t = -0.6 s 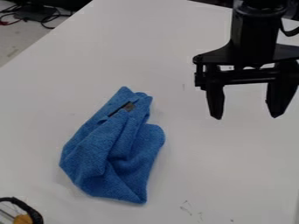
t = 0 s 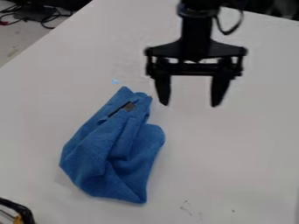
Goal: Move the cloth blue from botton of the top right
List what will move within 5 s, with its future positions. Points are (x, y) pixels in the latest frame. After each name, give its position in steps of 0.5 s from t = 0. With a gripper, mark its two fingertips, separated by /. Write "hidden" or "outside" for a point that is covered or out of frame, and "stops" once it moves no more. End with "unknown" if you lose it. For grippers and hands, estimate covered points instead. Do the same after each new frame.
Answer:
blue cloth: (114, 149) (114, 149) (114, 149) (114, 149) (114, 151) (115, 150) (118, 145) (118, 141) (107, 139) (97, 137) (90, 136)
black robot gripper: (165, 105)/(215, 106) (141, 102)/(183, 104) (117, 99)/(150, 102) (108, 106)/(138, 109) (110, 116)/(130, 117) (113, 112)/(124, 111) (112, 101)/(121, 98) (107, 92)/(114, 89) (84, 96)/(92, 93) (61, 100)/(69, 97) (42, 102)/(55, 99)

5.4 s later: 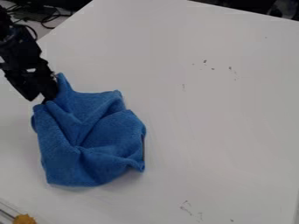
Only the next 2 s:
black robot gripper: (31, 100)/(51, 98) (30, 79)/(60, 84) (70, 84)/(102, 88) (110, 88)/(145, 93) (134, 91)/(170, 96)

